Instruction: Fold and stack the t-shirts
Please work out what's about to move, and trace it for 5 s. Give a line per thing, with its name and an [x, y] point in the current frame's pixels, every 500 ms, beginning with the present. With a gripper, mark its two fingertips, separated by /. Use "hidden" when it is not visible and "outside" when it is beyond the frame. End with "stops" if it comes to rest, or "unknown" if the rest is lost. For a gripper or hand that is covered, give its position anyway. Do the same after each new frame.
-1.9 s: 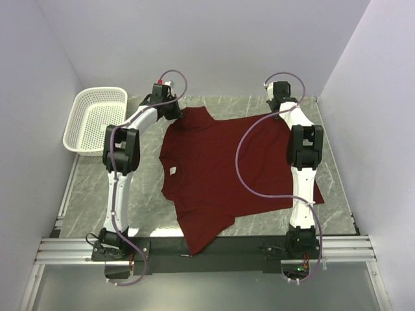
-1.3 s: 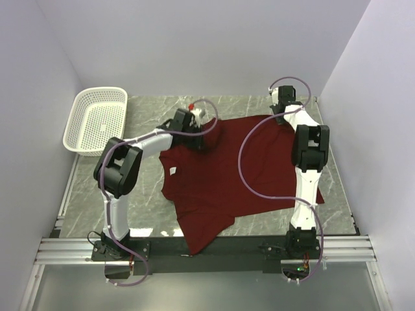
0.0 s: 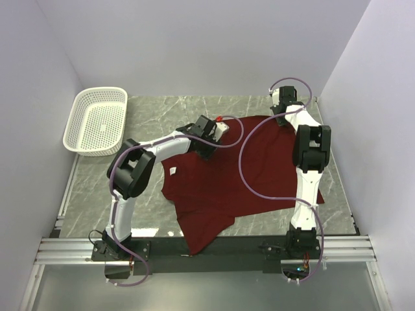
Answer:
dark red t-shirt: [235, 174] [235, 174] [235, 174] [233, 172] [231, 169] [230, 168] [231, 168] [230, 168] [226, 167] [219, 172] [223, 185]
robot's left gripper: [203, 151]/[210, 157] [205, 155]/[208, 157] [205, 151]/[206, 152] [182, 121]/[182, 121] [178, 107]/[179, 107] [175, 101]/[175, 101] [178, 106]/[178, 106] [176, 105]/[176, 105] [159, 102]/[159, 102] [93, 68]/[93, 68] outside
robot's right gripper: [284, 123]/[284, 123] [284, 123]/[284, 123] [284, 121]/[284, 121] [290, 112]/[290, 112] [298, 112]/[298, 112] [291, 115]/[291, 115] [295, 111]/[295, 111] [300, 110]/[300, 110] [297, 116]/[297, 116] [349, 76]/[349, 76] [414, 108]/[414, 108]

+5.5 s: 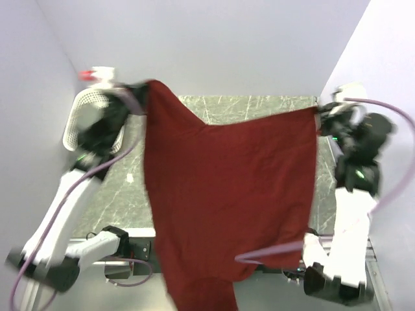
dark red t-shirt: [226, 196] [219, 187] [213, 179] [209, 166] [198, 137] [202, 183] [210, 191] [209, 188] stops
robot's left gripper: [147, 83]/[147, 83] [166, 111]/[167, 111] [163, 98]/[163, 98] [147, 87]/[147, 87] outside [81, 65]/[81, 65] [160, 107]/[160, 107] [164, 103]/[164, 103] [163, 103]/[163, 103] [161, 99]/[161, 99] [160, 104]/[160, 104]
robot's right gripper: [316, 107]/[316, 107] [280, 125]/[280, 125] [277, 109]/[277, 109] [280, 105]/[280, 105] [410, 107]/[410, 107] [345, 89]/[345, 89] [277, 131]/[277, 131] [276, 114]/[276, 114] [277, 114]/[277, 114] [280, 114]/[280, 114] [276, 118]/[276, 118]

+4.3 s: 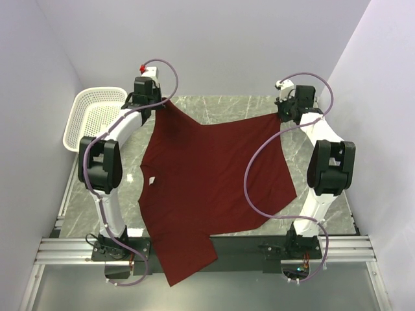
robot's left gripper: [161, 101]/[161, 101] [160, 101]/[160, 101] [160, 110]/[160, 110] [159, 112]/[159, 112] [161, 118]/[161, 118] [161, 120]/[161, 120] [161, 121]/[162, 121] [162, 121]/[162, 121] [161, 121]/[161, 121] [159, 128]/[159, 128] [163, 131]/[163, 131]
robot's right gripper: [278, 114]/[278, 114] [278, 116]/[278, 116] [276, 122]/[276, 122] [278, 122]/[278, 122] [279, 123]/[279, 123] [279, 124]/[279, 124] [276, 121]/[276, 121] [276, 125]/[276, 125] [276, 128]/[276, 128] [277, 129]/[277, 129] [279, 133]/[279, 133]

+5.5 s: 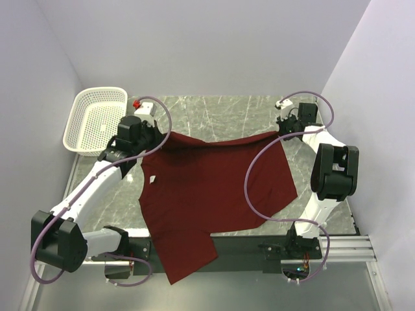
robot's left gripper: [163, 136]/[163, 136] [162, 139]/[162, 139] [162, 142]/[163, 142] [161, 142]/[161, 142] [160, 142]/[160, 142] [158, 143]/[158, 143] [158, 145]/[158, 145] [161, 151]/[161, 151] [161, 156]/[161, 156] [161, 160]/[163, 160] [158, 155]/[173, 158]
robot's right gripper: [280, 133]/[280, 133] [281, 134]/[281, 134] [281, 134]/[281, 134] [282, 138]/[282, 138] [284, 138]/[284, 138] [284, 140]/[284, 140] [284, 142]/[284, 142] [281, 150]/[292, 144] [284, 149]/[295, 143] [282, 152]/[293, 146] [277, 153]/[288, 146]

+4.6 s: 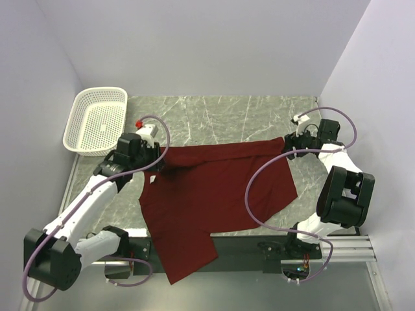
robot's left gripper: [159, 161]/[165, 162] [163, 159]/[178, 161] [180, 154]/[189, 154] [183, 154]/[190, 154] [184, 157]/[188, 157] [188, 156]/[188, 156] [201, 183]/[213, 187] [176, 168]/[193, 170] [147, 152]/[163, 144] [148, 147]/[158, 140] [146, 150]/[156, 144]
robot's right gripper: [282, 151]/[293, 145] [273, 155]/[283, 147] [266, 163]/[275, 156] [266, 164]/[274, 157] [267, 165]/[275, 158] [268, 165]/[276, 159] [269, 165]/[278, 159] [271, 170]/[279, 162] [279, 155]/[289, 149] [275, 155]/[284, 152] [274, 155]/[283, 151]

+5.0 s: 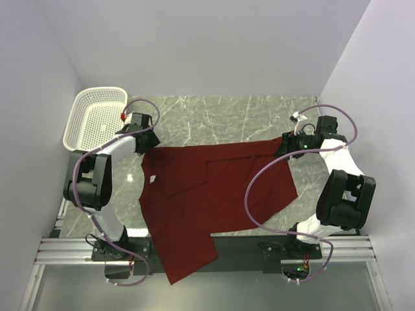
dark red t-shirt: [209, 196] [206, 192] [198, 184] [198, 185] [198, 185] [202, 184] [209, 183] stops
robot's left gripper: [146, 150]/[156, 144] [150, 145]/[150, 145] [142, 131]/[150, 127] [144, 117]/[156, 111] [140, 130]/[153, 125] [136, 142]/[150, 137] [138, 145]/[151, 141] [141, 154]/[154, 149] stops
robot's right gripper: [274, 155]/[283, 151] [274, 155]/[283, 151] [278, 145]/[289, 144] [274, 148]/[283, 149] [270, 159]/[278, 160] [276, 164]/[276, 164] [288, 159]/[294, 159] [286, 142]/[293, 143] [286, 150]/[292, 152] [287, 153]/[287, 153] [289, 151]/[290, 152]

